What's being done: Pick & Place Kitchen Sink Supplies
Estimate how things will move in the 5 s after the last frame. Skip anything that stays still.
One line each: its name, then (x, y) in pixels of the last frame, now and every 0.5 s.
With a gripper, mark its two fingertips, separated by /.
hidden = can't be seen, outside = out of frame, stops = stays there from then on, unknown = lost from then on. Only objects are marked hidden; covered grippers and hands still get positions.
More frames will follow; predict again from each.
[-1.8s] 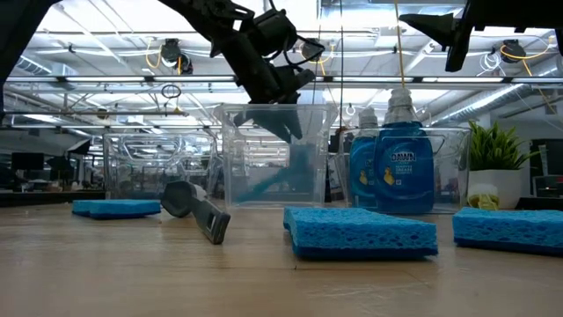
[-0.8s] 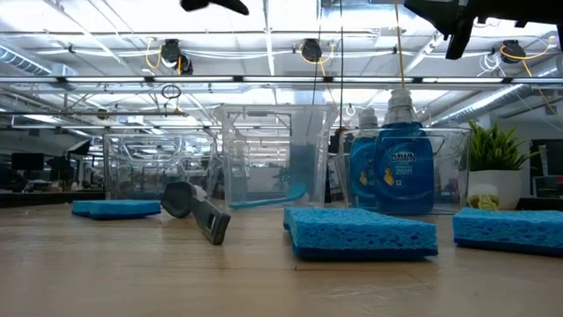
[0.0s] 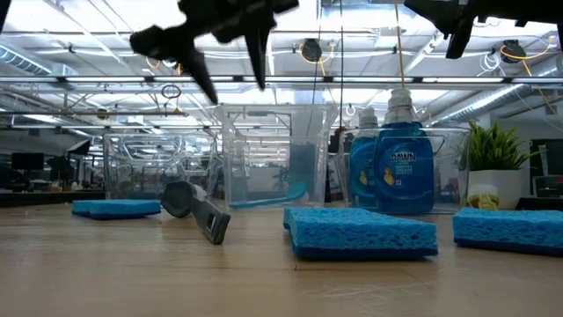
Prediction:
gray dish brush: (195, 210) (195, 210) (196, 210) (196, 210) (179, 213) (123, 153) hidden hidden (267, 0) (267, 27) (271, 67)
robot's left gripper: (215, 110)/(257, 95) (171, 178)/(219, 178) (181, 241)/(240, 229) (171, 242)/(209, 238) (176, 242)/(182, 241) (168, 172)/(172, 171) outside outside outside (283, 27)/(284, 26) (280, 66)/(281, 65)

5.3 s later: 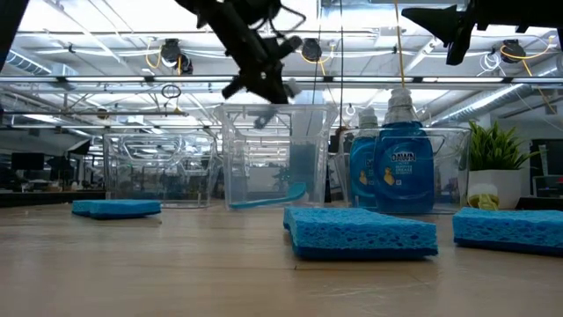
gray dish brush: (277, 104) (277, 129) (279, 143) (275, 169) (266, 197) stops
robot's left gripper: (286, 107)/(287, 106) (288, 130)/(289, 129) (288, 141)/(290, 140) (287, 142)/(291, 140) (293, 126)/(302, 119) (296, 87)/(306, 72) (280, 43)/(287, 30) (265, 31)/(273, 16) (247, 22)/(254, 6) (212, 16)/outside (205, 20)/(209, 1)
robot's right gripper: outside/(403, 11) outside/(402, 11) outside/(402, 11) outside/(402, 11) outside/(403, 11) outside/(404, 3) outside outside outside outside outside

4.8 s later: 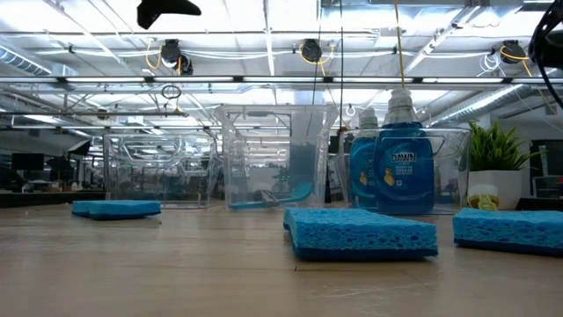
robot's left gripper: (203, 13)/outside (208, 29)/(213, 11) (208, 29)/(213, 11) (208, 29)/(213, 11) (208, 30)/(213, 12) (208, 29)/(212, 12) (208, 29)/(212, 12) stops

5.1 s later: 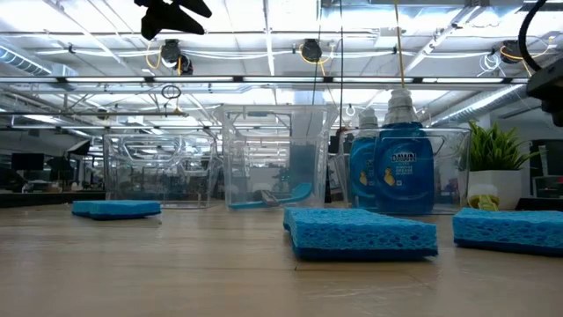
red dish brush: hidden hidden hidden (558, 192) (551, 172) (543, 137) (505, 54) (434, 0) (384, 0) (346, 4) (308, 26)
robot's left gripper: (206, 32)/(211, 16) (206, 32)/(211, 16) (208, 29)/(213, 13) (207, 31)/(212, 15) (207, 30)/(210, 16) (210, 20)/(209, 4) (210, 19)/(208, 3) (184, 18)/outside (170, 13)/outside stops
robot's right gripper: outside outside outside outside outside outside outside outside outside outside (302, 6)/(302, 9)

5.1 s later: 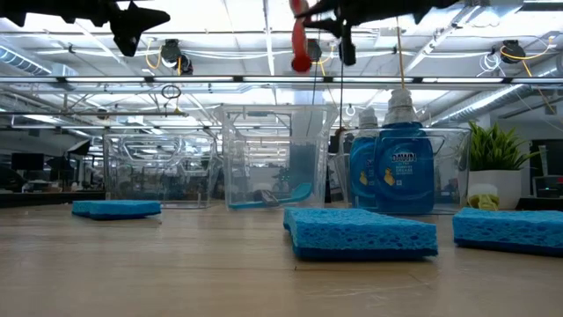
red dish brush: (300, 31) (287, 99) (292, 108) (289, 125) (291, 127) (285, 155) (280, 178) stops
robot's right gripper: (296, 18)/(297, 20) (279, 80)/(280, 82) (281, 91)/(282, 94) (277, 107)/(278, 110) (278, 109)/(280, 112) (276, 106)/(280, 114) (269, 89)/(275, 105) (287, 0)/(286, 21) outside/(379, 19) (457, 47)/(467, 62) (499, 114)/(517, 128)

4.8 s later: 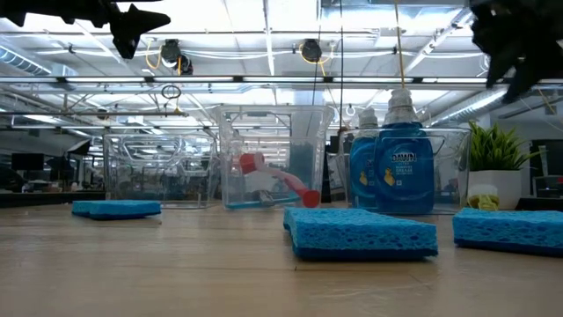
robot's right gripper: (486, 87)/(502, 100) (504, 137)/(525, 151) (488, 175)/(510, 190) (471, 180)/(492, 195) (476, 187)/(498, 201) (474, 190)/(497, 205) (474, 188)/(498, 202) (487, 174)/(514, 185) (479, 182)/(505, 192) (472, 193)/(498, 201) (487, 209)/(515, 214)

